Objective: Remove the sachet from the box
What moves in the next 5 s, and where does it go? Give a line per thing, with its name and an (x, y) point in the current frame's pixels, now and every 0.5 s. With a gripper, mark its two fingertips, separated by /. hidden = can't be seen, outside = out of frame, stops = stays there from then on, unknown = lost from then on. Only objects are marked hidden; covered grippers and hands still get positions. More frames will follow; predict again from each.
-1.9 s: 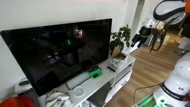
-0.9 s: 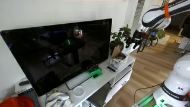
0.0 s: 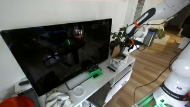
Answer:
gripper: (128, 51)/(121, 50) (127, 53)/(120, 52) (127, 56)/(120, 55) (126, 57)/(119, 57) (124, 57)/(119, 57) (123, 58)/(119, 58) (123, 59)/(118, 59) (122, 60)/(118, 60) (121, 60)/(119, 60) (119, 59)/(119, 59) (119, 56)/(119, 56)

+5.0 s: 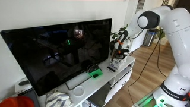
white and purple sachet: (118, 58) (118, 56) (118, 56) (118, 55) (118, 57) (118, 58) (116, 64) (113, 69) (110, 70) (107, 71) (105, 71)
gripper: (119, 56)/(119, 56) (120, 55)/(120, 55) (120, 53)/(120, 53) (120, 53)/(120, 53) (119, 56)/(119, 56) (120, 56)/(120, 56) (118, 62)/(118, 62) (115, 67)/(115, 67) (111, 68)/(111, 68) (108, 69)/(108, 69) (107, 69)/(106, 69)

